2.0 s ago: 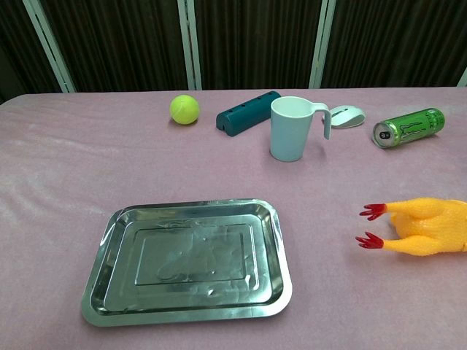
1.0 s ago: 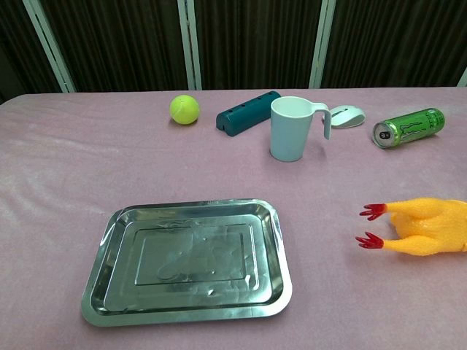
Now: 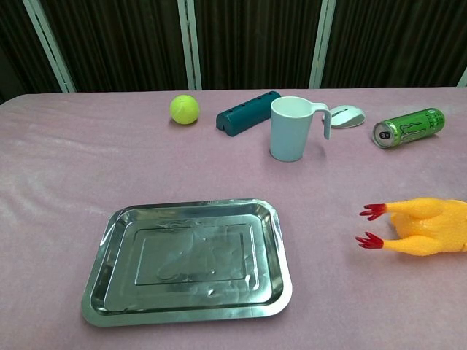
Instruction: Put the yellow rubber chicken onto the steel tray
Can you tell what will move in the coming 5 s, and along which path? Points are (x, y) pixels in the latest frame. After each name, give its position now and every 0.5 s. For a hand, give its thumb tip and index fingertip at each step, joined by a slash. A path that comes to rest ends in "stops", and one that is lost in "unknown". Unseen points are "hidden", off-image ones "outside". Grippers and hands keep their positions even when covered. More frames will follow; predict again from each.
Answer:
yellow rubber chicken: (464, 227) (464, 227) (459, 229) (440, 221) (436, 188) (411, 161) (338, 173) (284, 183) (265, 182) (266, 177) (269, 174)
left robot hand: outside outside outside outside outside outside (177, 184)/(215, 98) (204, 188)/(233, 110) (242, 190)/(256, 140) (250, 178)/(253, 145) (249, 177)/(253, 137)
right robot hand: outside outside outside outside outside outside (353, 191)/(349, 169) (335, 193)/(331, 171) (316, 191)/(313, 171) (318, 186)/(315, 166) (320, 182)/(318, 163)

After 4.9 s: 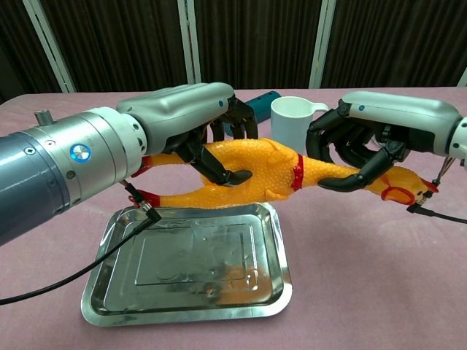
yellow rubber chicken: (267, 174) (277, 174) (277, 167) (274, 163) (274, 163) (276, 159) (287, 160) (282, 155) (280, 152) stops
left robot hand: (250, 174)/(253, 142) (242, 190)/(254, 115) (241, 187)/(252, 124) (247, 172)/(254, 135) (250, 170)/(257, 134) (247, 166)/(258, 125) (243, 160)/(244, 90) (252, 163)/(249, 100) (262, 154)/(251, 116) (264, 149)/(251, 117) (250, 142)/(244, 97)
right robot hand: (319, 183)/(317, 163) (326, 178)/(324, 160) (327, 172)/(325, 155) (327, 171)/(324, 152) (328, 173)/(325, 152) (332, 168)/(328, 147) (342, 165)/(339, 145) (337, 159)/(334, 140) (337, 156)/(333, 136) stops

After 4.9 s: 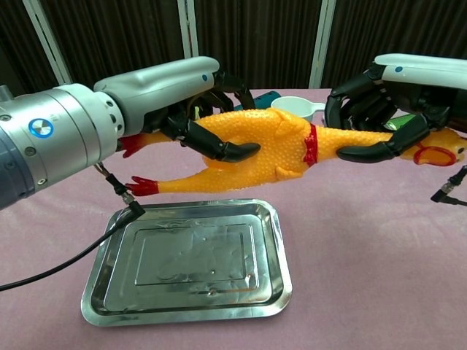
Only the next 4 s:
yellow rubber chicken: (279, 148) (288, 152) (240, 189) (185, 230) (176, 239) (174, 255) (172, 268) stops
left robot hand: (259, 147)/(252, 112) (216, 122)/(211, 41) (97, 58)/(87, 5) (31, 53)/(18, 0) (23, 62)/(7, 0) (24, 58)/(7, 0) (24, 53)/(7, 0) outside outside
right robot hand: (338, 152)/(333, 133) (344, 156)/(341, 137) (297, 189)/(295, 170) (237, 229)/(238, 210) (226, 234)/(227, 216) (237, 238)/(217, 182) (284, 196)/(252, 129) (340, 128)/(316, 87) outside

